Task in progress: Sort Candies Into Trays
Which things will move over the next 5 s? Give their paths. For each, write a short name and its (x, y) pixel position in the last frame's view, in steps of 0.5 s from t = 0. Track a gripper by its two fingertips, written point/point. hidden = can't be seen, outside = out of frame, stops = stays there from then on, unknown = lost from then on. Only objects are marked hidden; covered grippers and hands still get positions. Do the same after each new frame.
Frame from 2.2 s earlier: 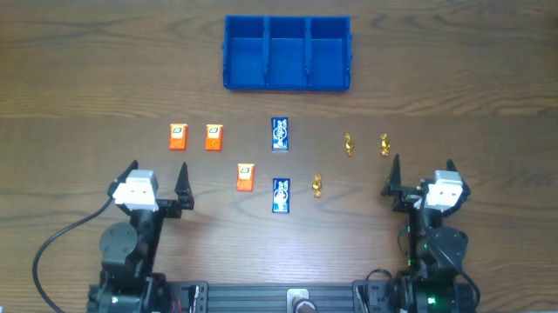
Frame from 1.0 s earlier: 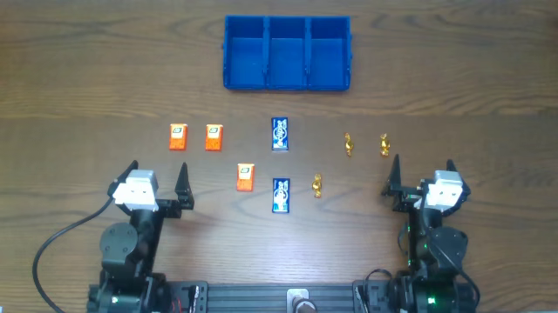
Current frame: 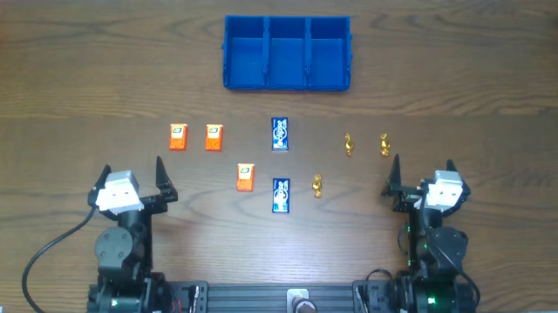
orange Tic Tac box: (178, 136) hidden hidden hidden hidden hidden hidden (245, 60) (246, 68) stops
robot's left gripper: (115, 158)/(164, 155) (108, 136)/(160, 133) (161, 123)/(199, 124) (169, 127)/(202, 130) (178, 129)/(189, 129) (220, 14)/(235, 14) (246, 29)/(259, 30) (228, 26)/(261, 27) (202, 141)/(233, 141) (203, 132)/(231, 132) (207, 132)/(230, 133)

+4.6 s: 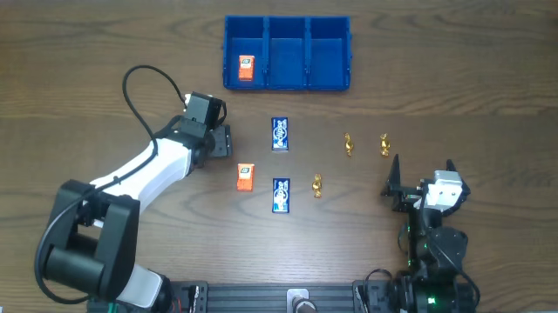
orange Tic Tac box: hidden hidden hidden (221, 25) (232, 43) (242, 61) (246, 68) stops
robot's left gripper: (202, 132)/(230, 132) (208, 133)/(230, 133) (215, 132)/(226, 133) (223, 27)/(238, 26) (241, 42)/(256, 42) (230, 55)/(268, 56) (235, 172)/(263, 173) (239, 173)/(263, 174) (246, 163)/(259, 164) (236, 6)/(253, 5) (243, 37)/(256, 37)

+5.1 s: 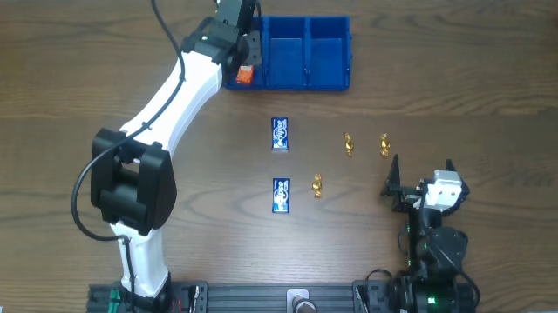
robot's left gripper: (244, 37)/(258, 38) (214, 22)/(254, 22) (77, 92)/(139, 91) (124, 155)/(171, 156) stops
robot's right gripper: (397, 156)/(446, 160) (398, 156)/(446, 160) (397, 156)/(446, 160) (397, 156)/(446, 160) (397, 156)/(446, 160) (395, 152)/(443, 154) (331, 149)/(372, 137) (266, 199)/(310, 193) (256, 199)/(297, 195) (264, 194)/(299, 193) (274, 196)/(287, 196)

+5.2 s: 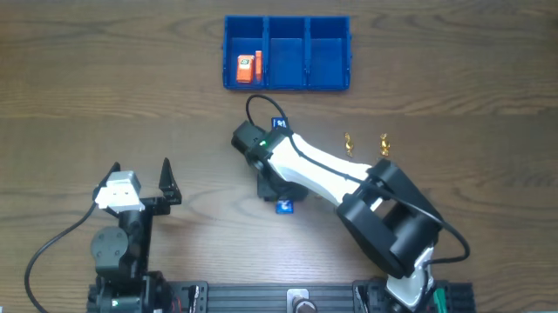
blue Eclipse mint tin: (284, 197) hidden hidden (287, 66) (292, 63) (292, 63) (292, 63) hidden (292, 63) stops
blue Eclipse mint tin: (280, 134) (280, 134) (280, 134) (280, 134) (280, 134) (280, 134) (281, 134) hidden hidden hidden (279, 66)
robot's right gripper: (278, 195)/(291, 195) (282, 18)/(299, 19) (281, 34)/(294, 33) (265, 49)/(301, 44) (264, 140)/(295, 136) (268, 139)/(297, 137) (275, 141)/(287, 140) (282, 15)/(298, 16) (286, 41)/(299, 41) (273, 43)/(305, 41) (313, 134)/(351, 133)

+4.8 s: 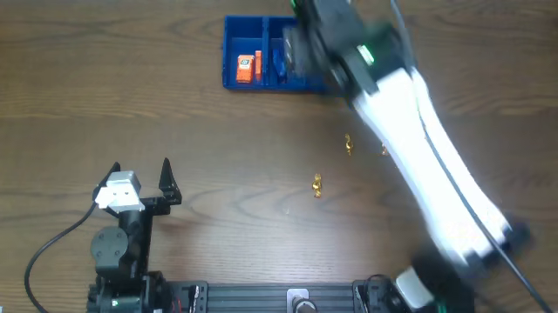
gold-wrapped candy: (317, 185) hidden hidden hidden hidden hidden hidden hidden (336, 76) stops
robot's right gripper: (296, 45)/(338, 43) (309, 186)/(340, 186) (303, 188)/(331, 188) (305, 186)/(325, 186) (311, 185)/(318, 185) (315, 87)/(322, 88) (332, 43)/(338, 44) (319, 45)/(349, 45) (337, 132)/(367, 132) (336, 144)/(363, 145) (346, 143)/(352, 143)

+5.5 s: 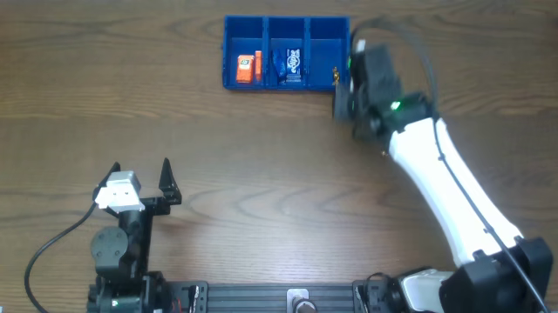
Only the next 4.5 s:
gold-wrapped candy: hidden hidden (321, 74) (336, 52) stops
gold-wrapped candy: (385, 144) (385, 144) (385, 144) (385, 144) (385, 144) hidden hidden hidden (362, 59) (332, 19)
robot's right gripper: (345, 90)/(351, 90) (325, 46)/(331, 46) (322, 45)/(340, 46) (395, 107)/(431, 114) (371, 135)/(399, 138) (371, 140)/(397, 142) (373, 142)/(396, 143) (380, 142)/(388, 143) (366, 91)/(372, 91) (326, 34)/(331, 34)

